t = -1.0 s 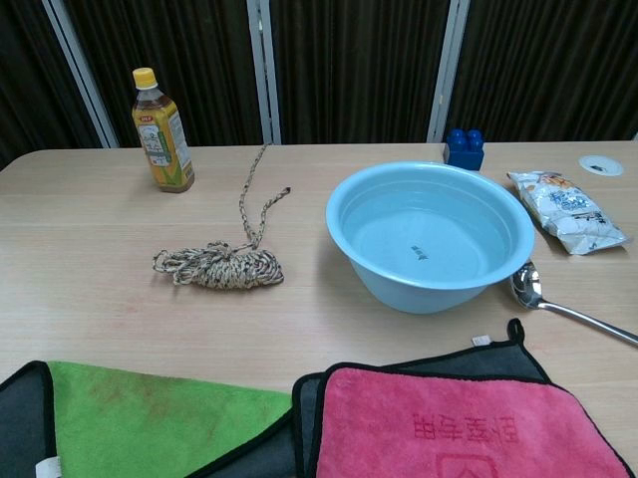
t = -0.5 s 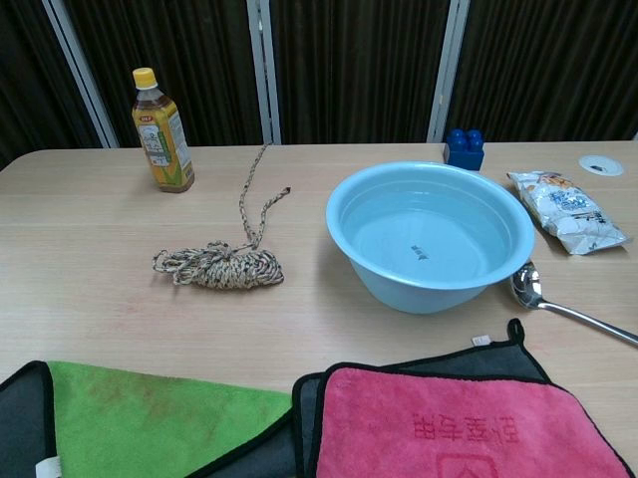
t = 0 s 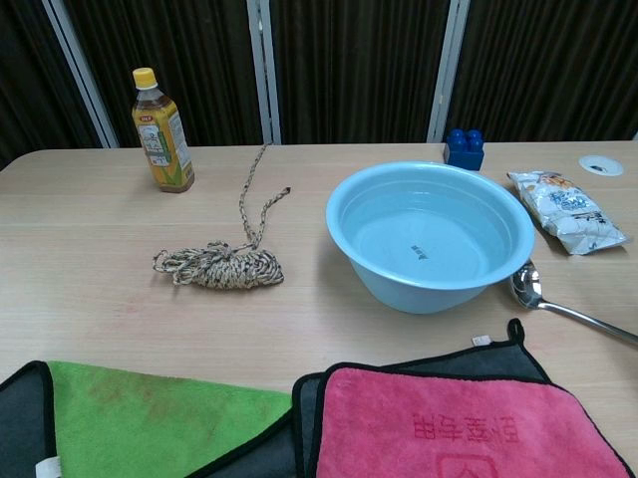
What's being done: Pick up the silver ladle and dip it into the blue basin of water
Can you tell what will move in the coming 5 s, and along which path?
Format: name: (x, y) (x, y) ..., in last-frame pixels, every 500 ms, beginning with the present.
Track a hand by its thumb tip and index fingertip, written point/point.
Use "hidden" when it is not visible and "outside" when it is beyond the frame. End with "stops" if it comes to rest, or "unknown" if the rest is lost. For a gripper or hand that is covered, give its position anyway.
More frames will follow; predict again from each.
silver ladle: (580, 315) (580, 315) (580, 315) (580, 315) (578, 313) (588, 315) (596, 313) (606, 308) (623, 286) (636, 243) (634, 232)
five-fingered robot hand: outside (636, 337)/(636, 301) (636, 344)/(620, 306) (622, 350)/(607, 314) (612, 335)/(608, 319) (625, 331)/(623, 317) (636, 324)/(636, 312) outside outside outside outside

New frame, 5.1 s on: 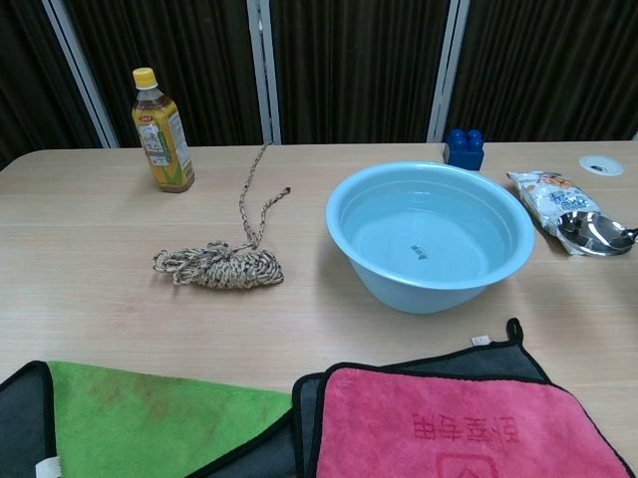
silver ladle: (634, 230) (610, 232) (600, 233) (603, 238) (604, 249) (582, 222) (552, 216) (501, 231) (493, 238) (483, 244) (473, 219)
five-fingered robot hand: outside outside (636, 207)/(636, 195) outside (636, 218)/(636, 204) (636, 184)/(636, 173) (606, 186)/(601, 173) (553, 204)/(548, 192) (543, 215)/(537, 203) (535, 227)/(531, 215) (532, 202)/(529, 189)

